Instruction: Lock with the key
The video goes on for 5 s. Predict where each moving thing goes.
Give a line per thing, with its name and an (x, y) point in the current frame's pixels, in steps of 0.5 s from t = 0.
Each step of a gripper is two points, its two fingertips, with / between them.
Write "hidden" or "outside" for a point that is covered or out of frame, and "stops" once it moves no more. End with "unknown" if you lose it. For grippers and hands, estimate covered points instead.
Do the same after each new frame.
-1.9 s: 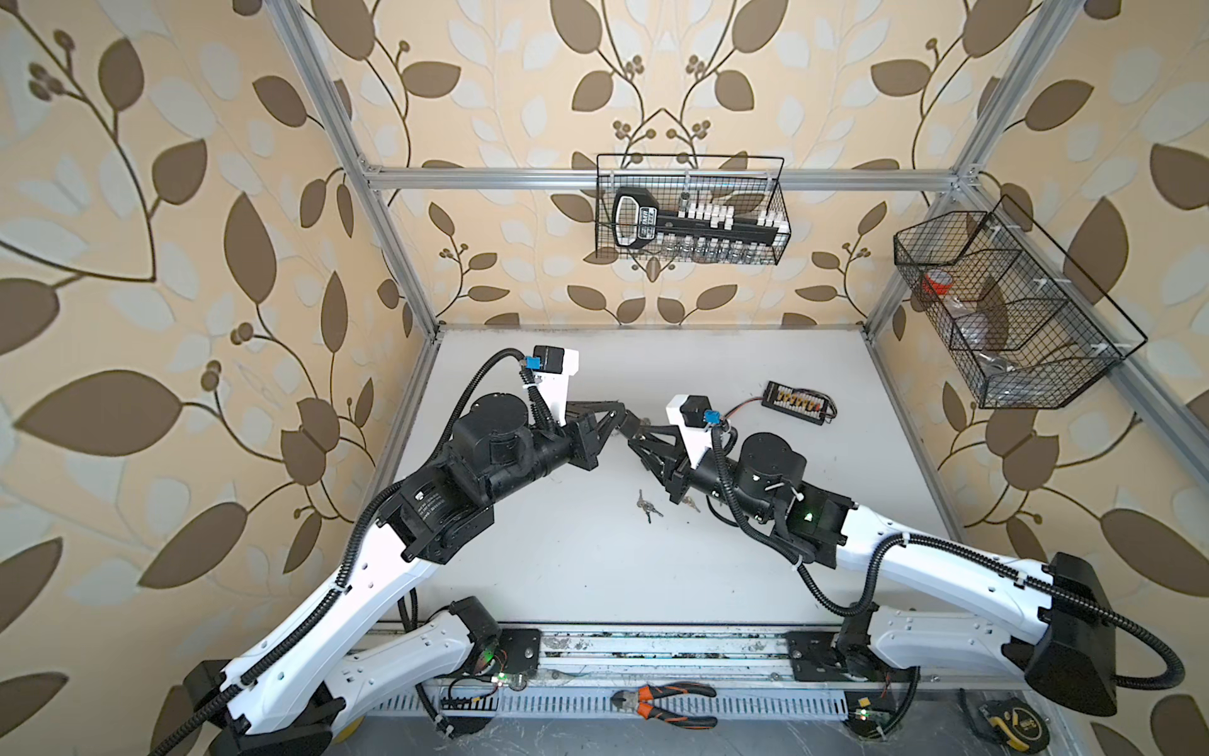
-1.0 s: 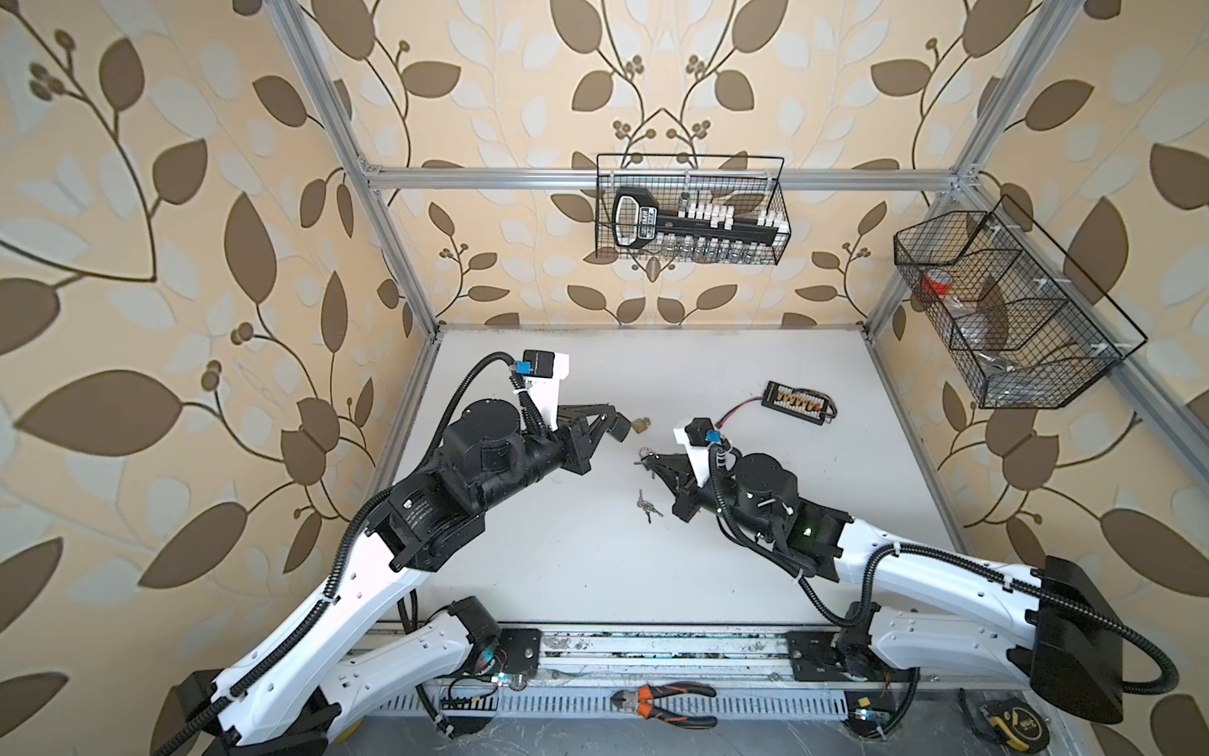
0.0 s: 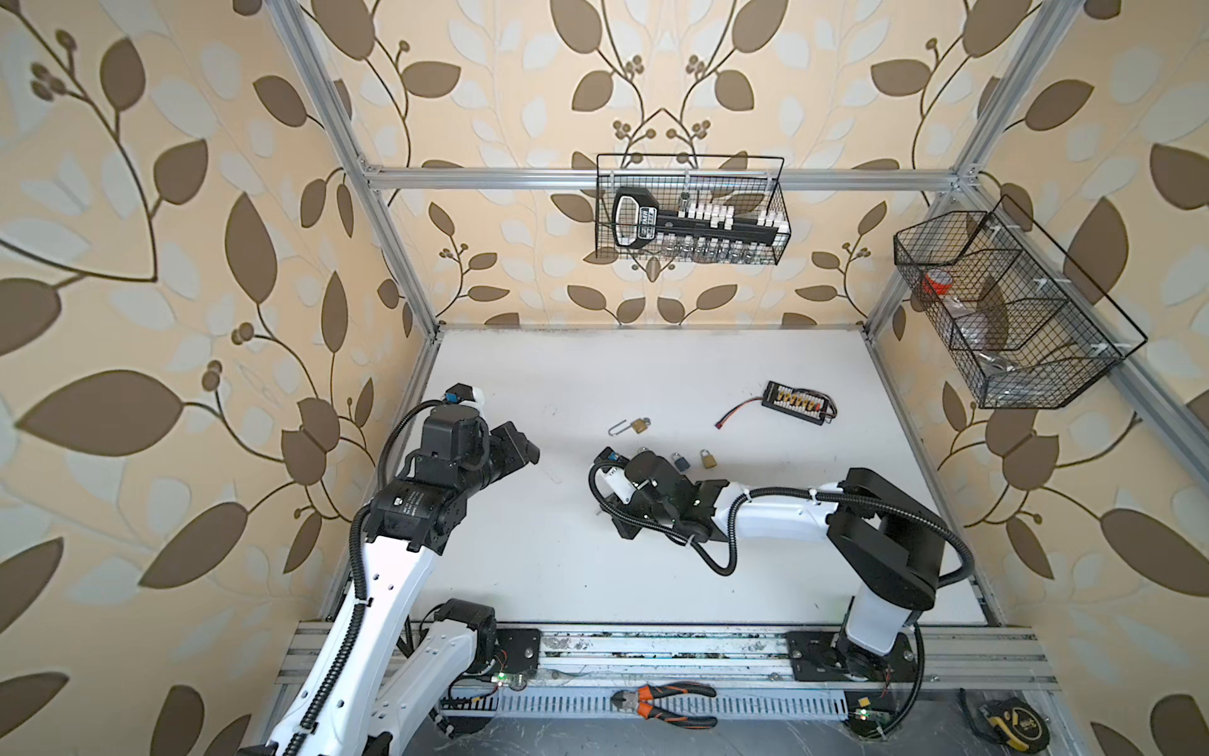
black padlock: (531, 452) (541, 450) (551, 448) (602, 452) (635, 461) (641, 463) (642, 463) (638, 476) (630, 488) (611, 474) (605, 467)
robot's left gripper: (523, 439)/(525, 438) (530, 440)/(532, 439) (541, 437)/(542, 436) (594, 434)/(596, 434) (634, 448)/(635, 448) (637, 447)/(639, 447) (637, 446)/(639, 446) (595, 439)/(635, 439) (548, 463)/(584, 445) (533, 479)/(560, 451) (534, 480)/(560, 452)
robot's right gripper: (603, 505)/(604, 504) (601, 514)/(602, 513) (601, 510)/(620, 489) (640, 495)/(664, 451) (638, 486)/(659, 448) (631, 477)/(645, 451) (632, 468)/(641, 454) (640, 487)/(648, 474) (621, 493)/(630, 483) (605, 474)/(615, 466) (599, 468)/(609, 459)

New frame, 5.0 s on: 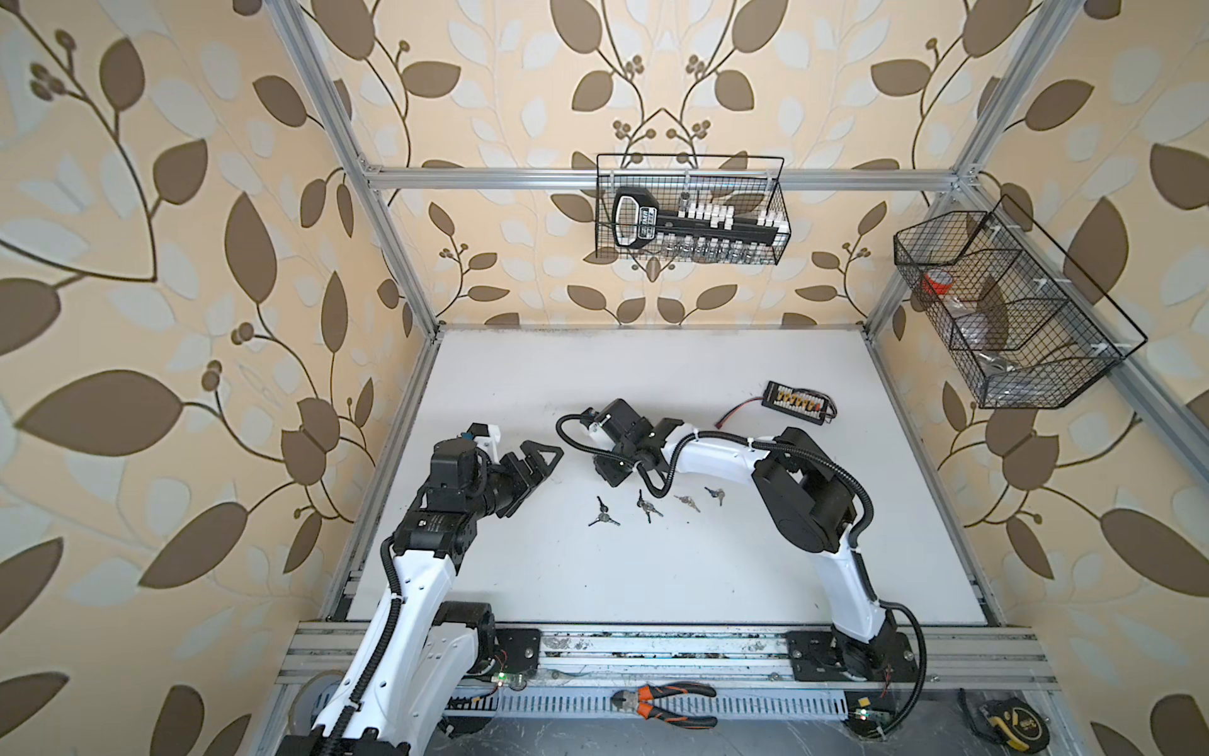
long-shackle brass padlock: hidden hidden (631, 425) (631, 425) (631, 425) (632, 422) (633, 421) (640, 418) (652, 413) (647, 442) (643, 455)
robot's left gripper: (534, 480)/(561, 452) (535, 481)/(561, 453) (555, 477)/(588, 457) (568, 485)/(607, 472) (559, 486)/(600, 475) (559, 485)/(600, 474) (559, 485)/(600, 474) (546, 472)/(589, 460) (554, 444)/(593, 440) (608, 419)/(631, 422) (632, 429)/(639, 432)
robot's right gripper: (600, 468)/(609, 460) (595, 474)/(615, 456) (612, 428)/(635, 412) (631, 424)/(645, 406) (627, 430)/(637, 413) (631, 439)/(639, 424) (636, 436)/(640, 427) (650, 430)/(656, 422) (664, 427)/(671, 418) (654, 472)/(656, 460) (653, 470)/(654, 458)

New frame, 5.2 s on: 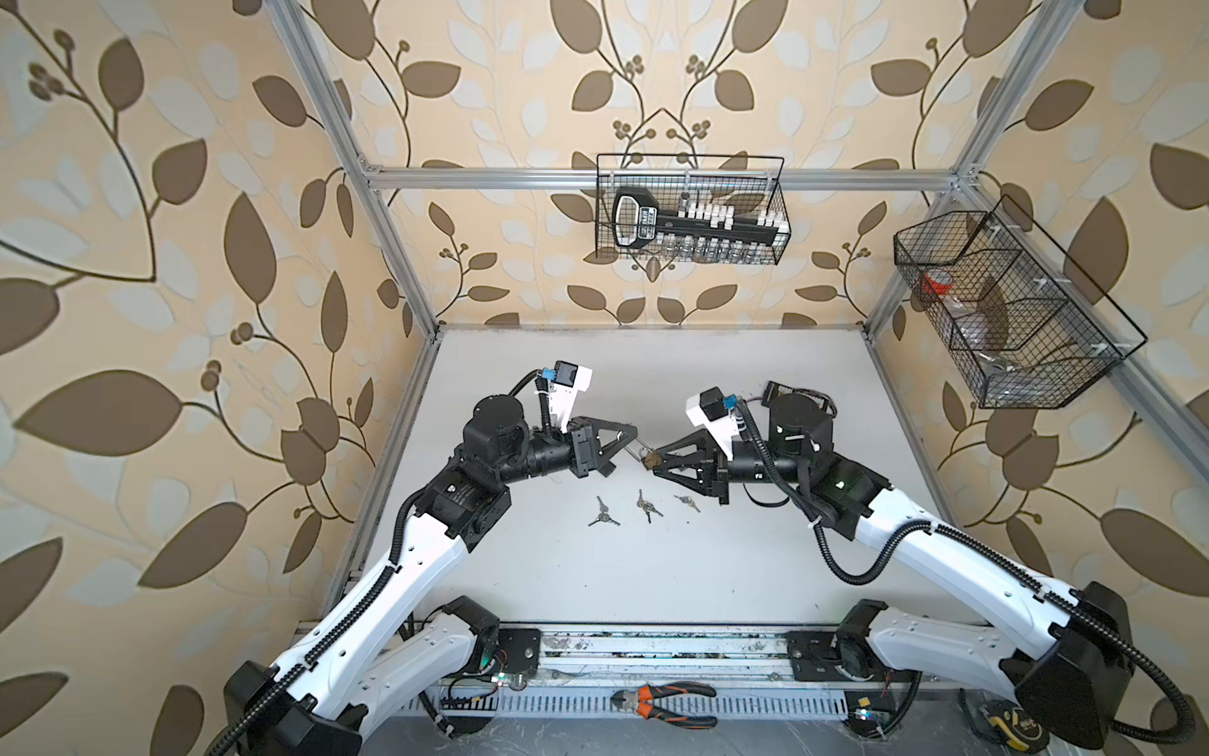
long-shackle brass padlock: (642, 454) (640, 452) (638, 449) (638, 448) (639, 448) (644, 455) (650, 466) (657, 469) (663, 453) (675, 437) (672, 439)
robot's left gripper: (633, 430)/(635, 431) (629, 428)/(631, 428) (628, 426)/(629, 426) (628, 426)/(629, 426) (629, 424)/(630, 425) (636, 431)/(637, 431) (648, 445)/(649, 447) (658, 444)/(659, 446) (671, 432)/(672, 434) (687, 417)/(688, 418) (677, 434)/(678, 435)
robot's right gripper: (655, 468)/(656, 456) (663, 467)/(673, 437) (651, 464)/(661, 436) (644, 466)/(651, 447) (646, 457)/(647, 452) (651, 470)/(650, 466) (656, 490)/(653, 485) (663, 485)/(660, 481) (663, 468)/(662, 464) (684, 446)/(682, 442) (686, 468)/(683, 436)

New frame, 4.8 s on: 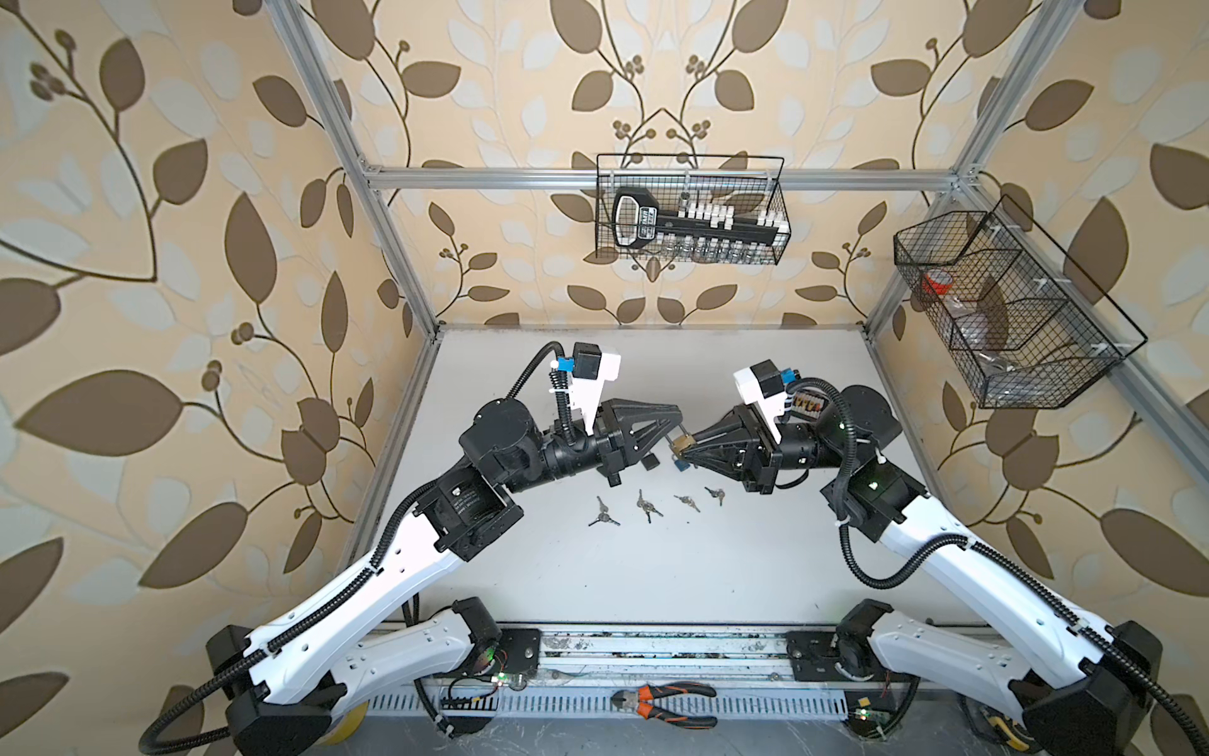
long-shackle brass padlock: (678, 435) (664, 445) (652, 454) (640, 446) (640, 446) (640, 446) (631, 442) (619, 445) (610, 456) stops
small silver key: hidden hidden (661, 476) (650, 469) (650, 469) (649, 469) (647, 487) (669, 492) (720, 480) (743, 483) (744, 488)
robot's left gripper: (680, 416)/(681, 418) (665, 434)/(667, 436) (653, 428)/(655, 429) (639, 422)/(641, 423) (640, 422)/(642, 423) (639, 420)/(641, 421) (630, 418)/(632, 418) (615, 414)/(617, 414) (611, 436)/(613, 436) stops
robot's right gripper: (683, 450)/(682, 445) (671, 482)/(677, 442) (643, 496)/(653, 464) (647, 475)/(654, 461) (641, 481)/(647, 466) (644, 473)/(645, 471) (646, 481)/(647, 479) (674, 487)/(675, 486) (720, 481)/(721, 481) (745, 495)/(746, 495) (741, 489)/(755, 493)

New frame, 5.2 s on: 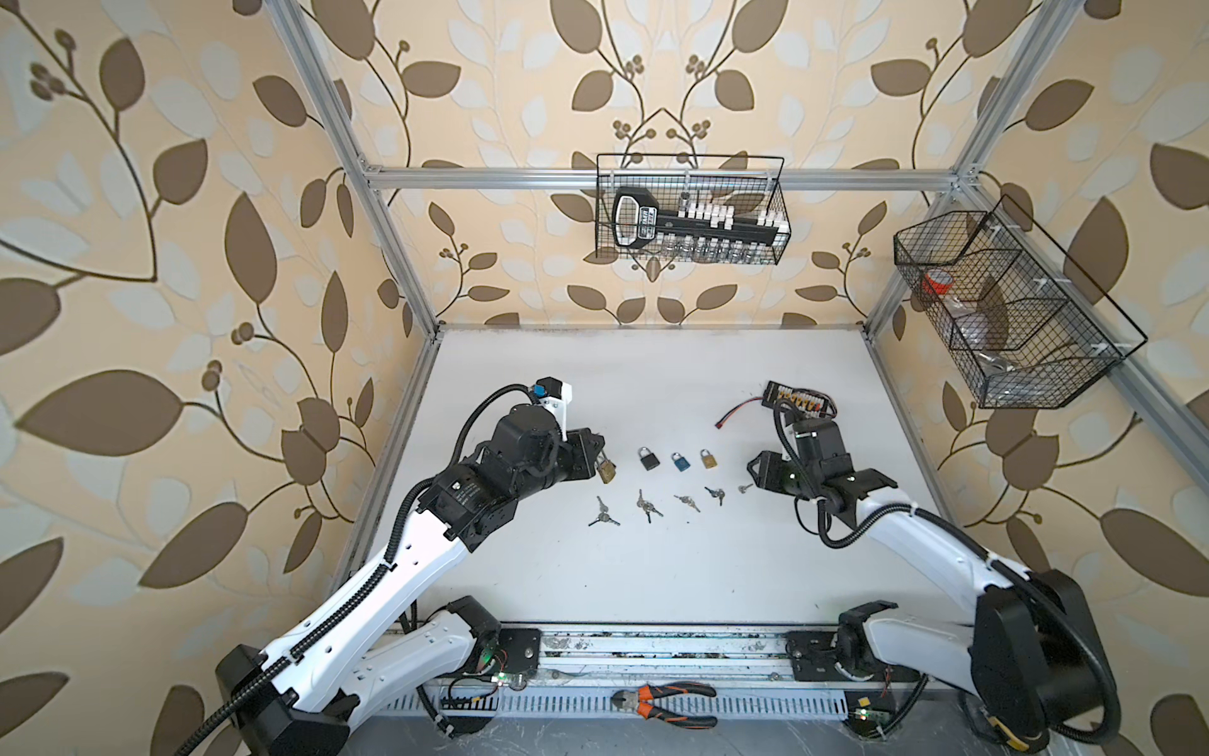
long-shackle brass padlock: (603, 463) (621, 466) (637, 469) (640, 470) (667, 455) (718, 429) (743, 443) stops
robot's left gripper: (600, 441)/(602, 441) (616, 440)/(618, 440) (638, 447)/(640, 447) (641, 448)/(643, 447) (636, 446)/(646, 445) (593, 437)/(635, 436) (579, 447)/(624, 445) (568, 451)/(614, 451) stops
robot's right gripper: (749, 467)/(769, 471) (683, 465)/(710, 443) (633, 494)/(658, 462) (634, 479)/(652, 462) (638, 474)/(648, 465) (708, 436)/(720, 429) (741, 450)/(751, 444) (739, 456)/(747, 448) stops

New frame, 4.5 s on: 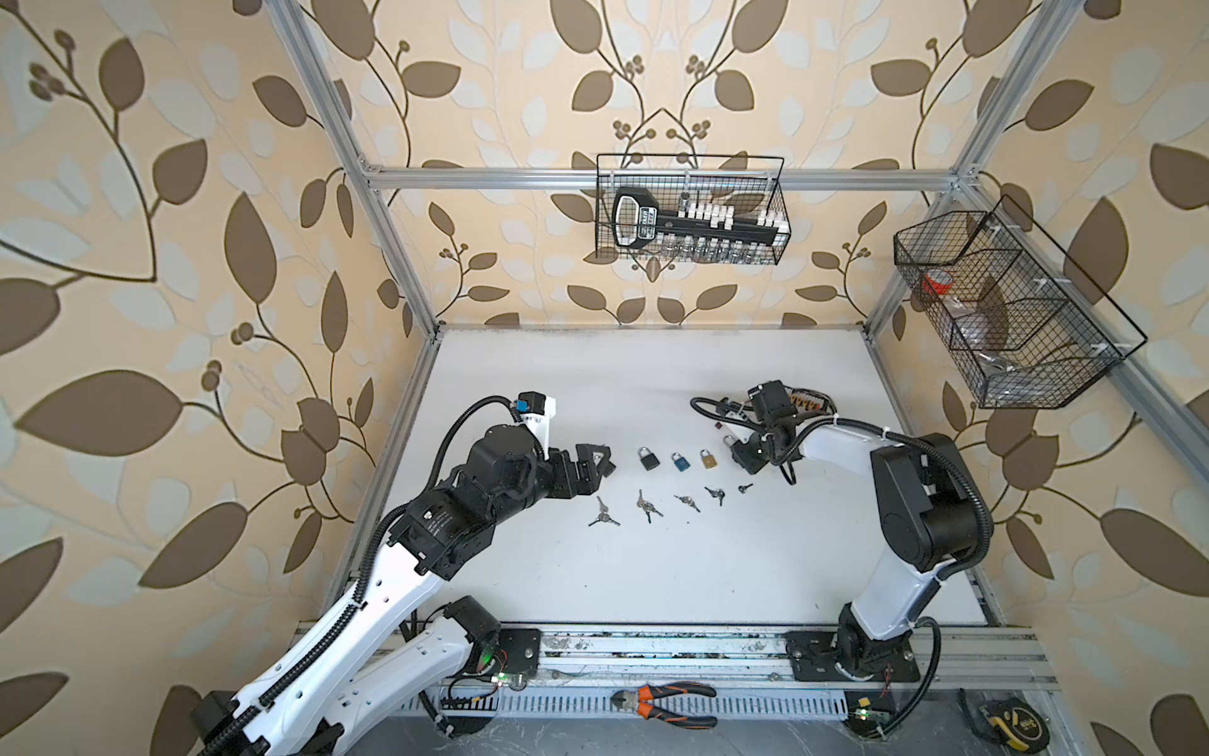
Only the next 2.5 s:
robot's left gripper: (562, 453)/(609, 452) (561, 453)/(608, 452) (526, 434)/(579, 432) (492, 434)/(543, 429) (500, 443)/(548, 447) (480, 442)/(527, 437)
robot's right gripper: (735, 459)/(746, 449) (736, 457)/(747, 448) (746, 406)/(791, 388) (773, 420)/(821, 416) (780, 432)/(827, 431) (787, 431)/(834, 433)

